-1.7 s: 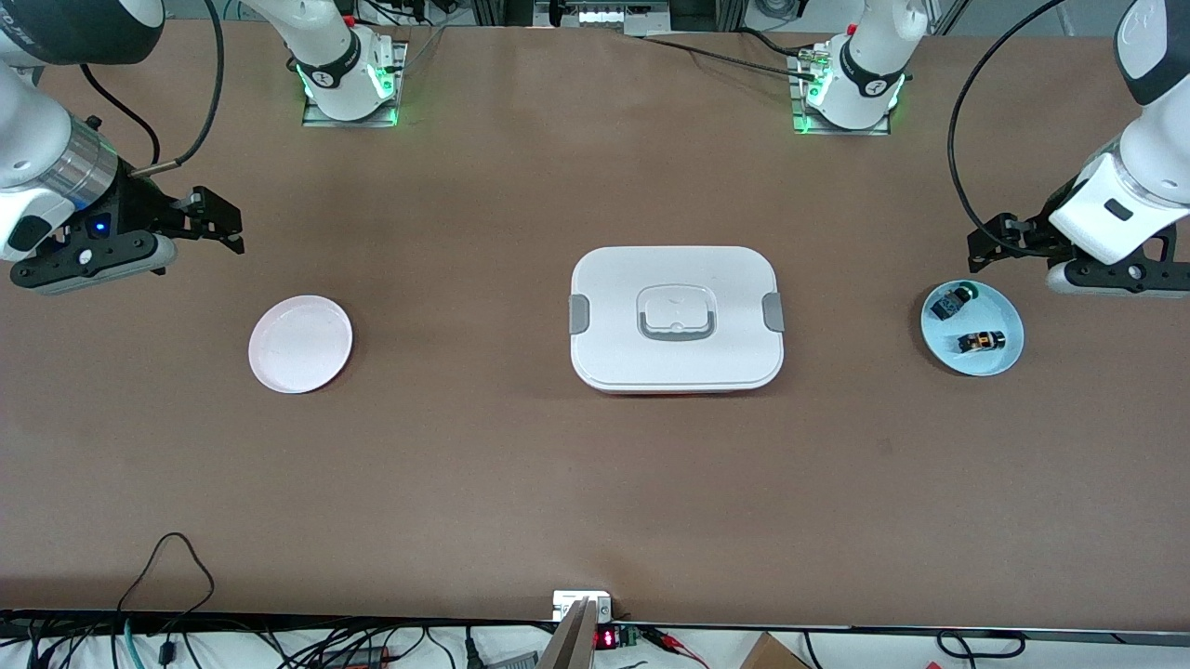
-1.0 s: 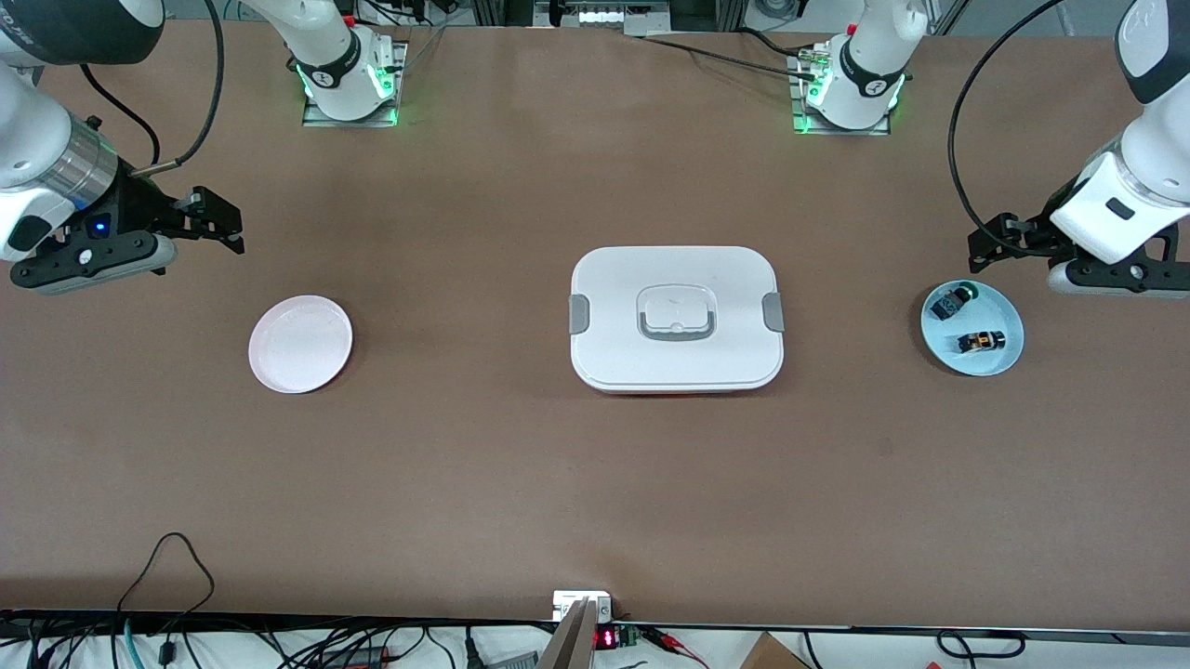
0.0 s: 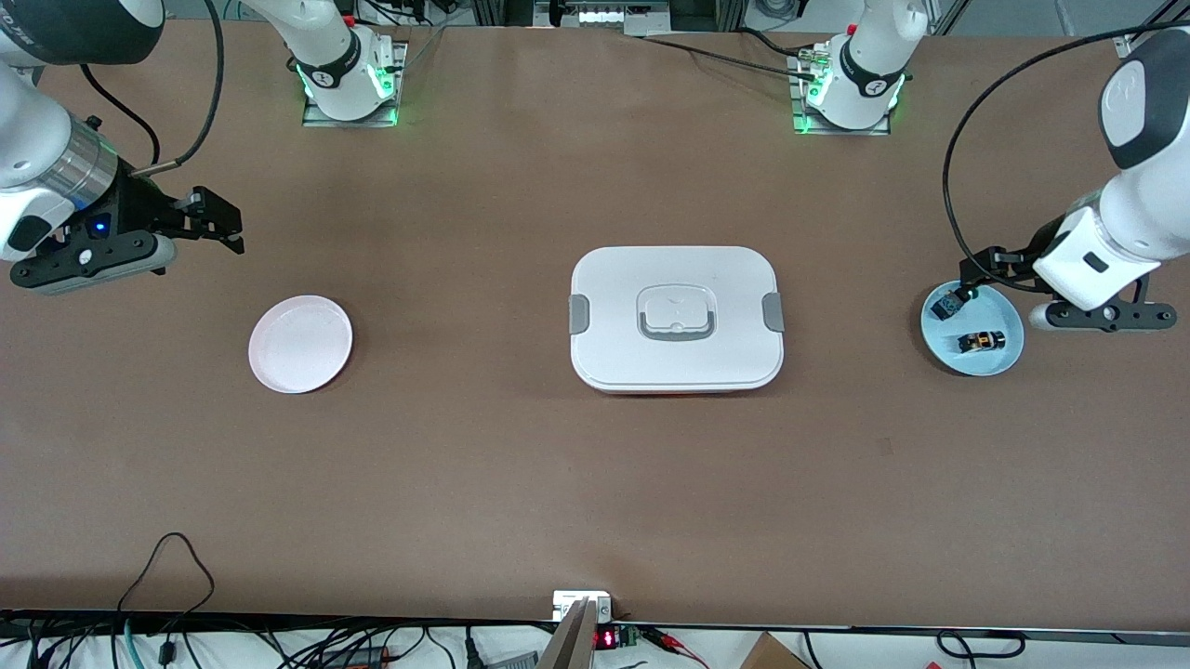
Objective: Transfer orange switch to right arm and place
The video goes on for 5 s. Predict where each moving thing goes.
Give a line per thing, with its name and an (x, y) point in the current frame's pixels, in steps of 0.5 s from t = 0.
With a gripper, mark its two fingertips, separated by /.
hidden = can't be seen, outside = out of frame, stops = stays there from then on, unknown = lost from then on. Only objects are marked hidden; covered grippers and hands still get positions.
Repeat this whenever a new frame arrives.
orange and black switch: (982, 342) (982, 342) (982, 342) (982, 342) (982, 342) (982, 342) (982, 342) (998, 333) (991, 322) (907, 310) (793, 294)
robot's left gripper: (963, 285)/(1031, 286) (988, 302)/(1048, 296) (979, 334)/(1031, 327) (966, 344)/(1015, 339) (963, 348)/(1010, 343) (956, 345)/(1002, 341) (959, 347)/(993, 343) (976, 344)/(1013, 342) (988, 320)/(1027, 322) (918, 317)/(939, 340) (830, 285)/(833, 328)
robot's right gripper: (161, 266)/(234, 247) (161, 266)/(234, 247) (161, 266)/(234, 247) (161, 266)/(234, 247) (161, 266)/(234, 247) (161, 266)/(234, 247) (161, 266)/(234, 247) (161, 266)/(234, 247) (161, 266)/(234, 247) (158, 270)/(232, 251) (186, 271)/(256, 250)

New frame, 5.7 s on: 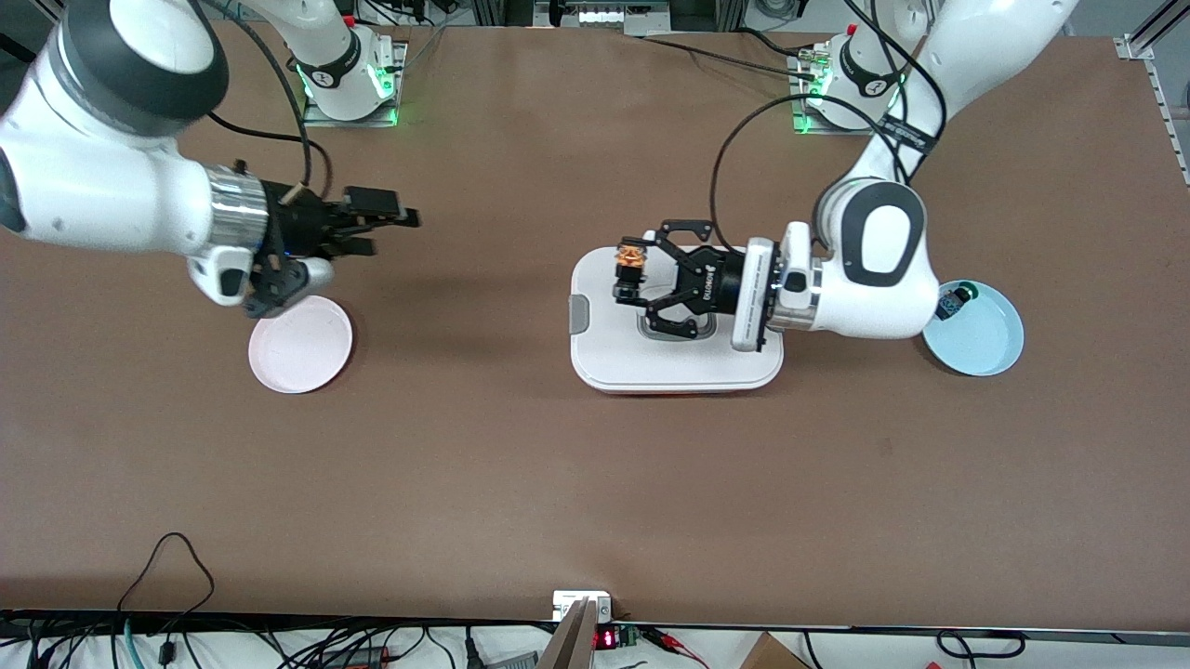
orange and black switch: (630, 271) (602, 268) (587, 266) (585, 266) (584, 266) (584, 266) (583, 266) (576, 268) (550, 273) (486, 291) (399, 318)
robot's left gripper: (623, 243)/(617, 296) (588, 238)/(584, 292) (573, 235)/(570, 289) (573, 236)/(570, 289) (573, 236)/(570, 289) (573, 236)/(570, 289) (572, 236)/(569, 290) (576, 229)/(572, 295) (598, 217)/(589, 289) (685, 187)/(676, 259) (762, 180)/(772, 246)
robot's right gripper: (370, 246)/(411, 219) (480, 249)/(496, 235) (568, 263)/(578, 256) (579, 267)/(588, 264) (590, 263)/(598, 260) (601, 259)/(606, 257) (602, 259)/(606, 257) (598, 262)/(602, 261) (588, 262)/(591, 260) (517, 273)/(522, 270) (403, 299)/(414, 293)

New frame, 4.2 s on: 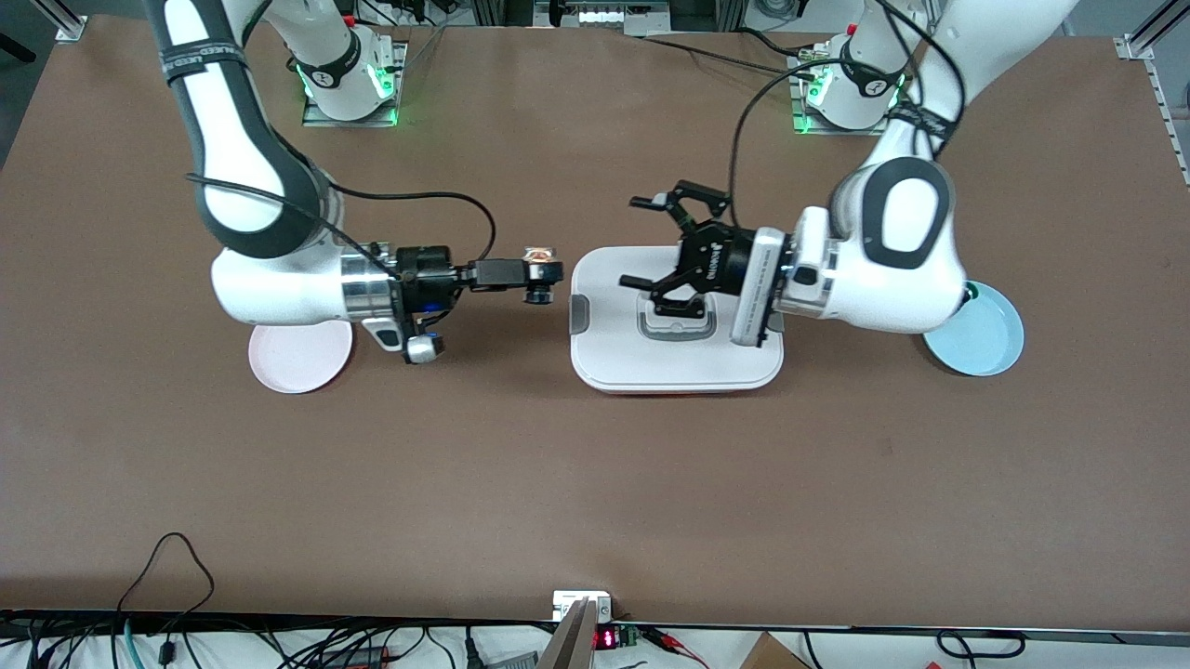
orange and black switch: (539, 275) (452, 302) (365, 328) (310, 356) (300, 365) stops
robot's left gripper: (631, 203)/(620, 276) (718, 183)/(714, 254) (786, 181)/(808, 241) (891, 230)/(955, 259) (940, 279)/(1020, 281) (993, 278)/(1066, 274) (975, 267)/(1046, 267) stops
robot's right gripper: (558, 271)/(561, 268) (481, 276)/(488, 272) (362, 316)/(375, 308) (299, 362)/(316, 353) (293, 378)/(310, 370) (291, 372)/(308, 364) (288, 369)/(312, 357) (263, 380)/(311, 358) (230, 342)/(292, 319) (160, 235)/(233, 214) (155, 203)/(228, 185)

